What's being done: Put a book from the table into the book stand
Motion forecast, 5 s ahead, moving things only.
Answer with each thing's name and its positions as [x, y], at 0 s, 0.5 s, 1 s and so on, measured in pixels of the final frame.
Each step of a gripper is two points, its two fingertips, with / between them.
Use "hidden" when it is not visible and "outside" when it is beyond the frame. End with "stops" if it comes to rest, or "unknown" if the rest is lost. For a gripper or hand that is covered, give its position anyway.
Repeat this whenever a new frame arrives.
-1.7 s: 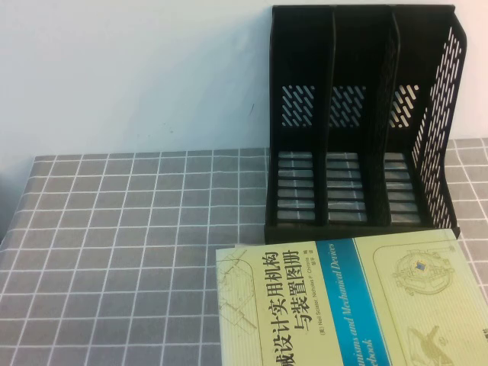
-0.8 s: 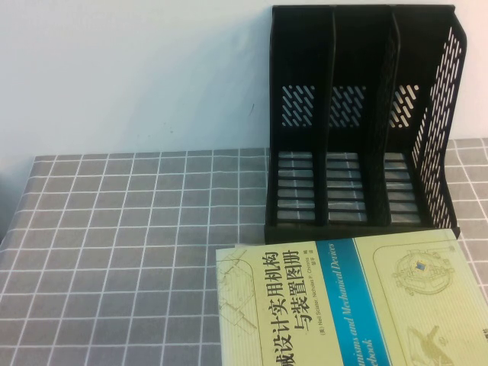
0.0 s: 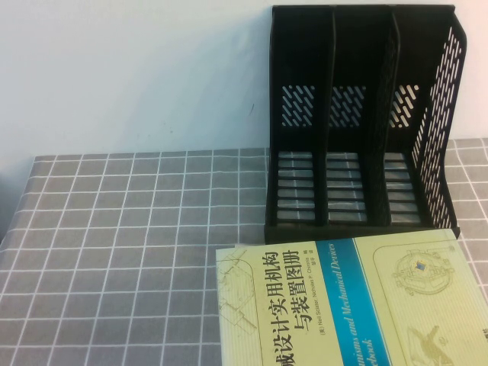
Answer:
left gripper: outside [26, 340]/[35, 348] [14, 335]/[19, 342] outside outside outside outside outside outside outside outside

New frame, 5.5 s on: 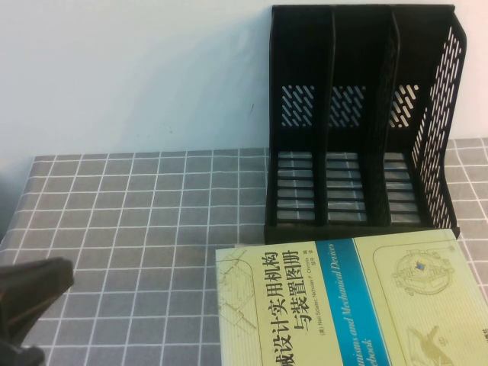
yellow book with blue spine: [356, 320] [356, 320] [356, 320] [356, 320] [356, 320] [356, 320] [354, 320] [343, 321] [333, 321] [322, 321] [311, 324]
left gripper: [70, 273]/[41, 357] [82, 270]/[54, 336] [94, 267]/[67, 314] [106, 265]/[79, 293] [122, 267]/[101, 285] [140, 260]/[134, 264] [109, 256]/[102, 260] [103, 266]/[94, 270] [97, 277]/[86, 280] [92, 286]/[79, 289] [93, 287]/[80, 290]
right gripper: outside outside outside outside outside outside outside outside outside [457, 303]/[461, 317] [454, 290]/[457, 303]

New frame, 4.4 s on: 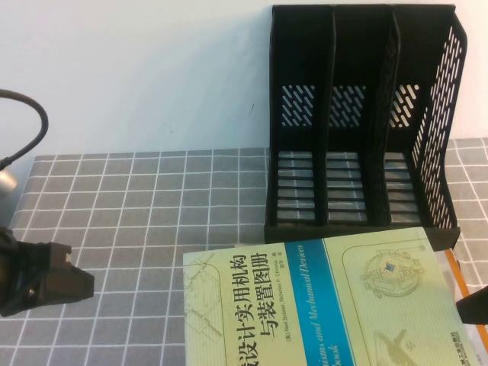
yellow book with blue spine: [324, 321] [313, 323] [305, 325] [301, 325] [290, 327] [289, 328] [289, 328] [289, 328] [291, 325] [291, 313] [263, 265]
left gripper: [92, 285]/[79, 288] [93, 287]/[80, 290] [93, 289]/[81, 292] [99, 303]/[87, 308] [135, 350]/[118, 364] [158, 334]/[128, 363] [177, 324]/[160, 356] [212, 323]/[194, 348] [210, 326]/[207, 339] [211, 300]/[207, 315] [197, 220]/[191, 235]
right gripper: [457, 306]/[462, 319] [455, 293]/[458, 306] [453, 285]/[457, 298] [451, 300]/[456, 315] [427, 318]/[430, 336] [426, 319]/[430, 336] [426, 319]/[430, 337] [426, 319]/[430, 338] [427, 319]/[430, 339] [451, 297]/[470, 336] [477, 285]/[486, 323]

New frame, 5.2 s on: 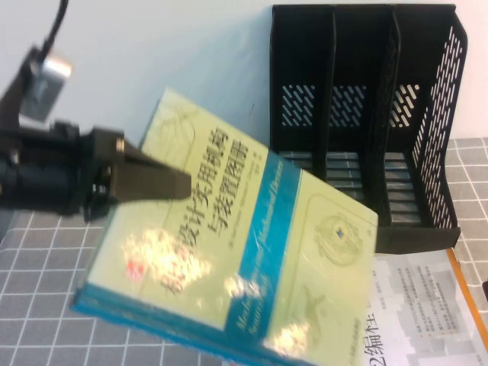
yellow book with blue spine: [246, 242] [191, 127] [222, 103] [251, 92] [268, 97] [270, 100] [273, 109] [275, 118] [282, 119] stops
left gripper: [189, 185]/[181, 201] [149, 62]/[134, 79] [204, 23]/[186, 31] [252, 5]/[231, 7] [276, 16]/[256, 16] [282, 25]/[264, 25] [286, 38]/[268, 38] [289, 51]/[271, 51] [305, 25]/[263, 27] outside outside

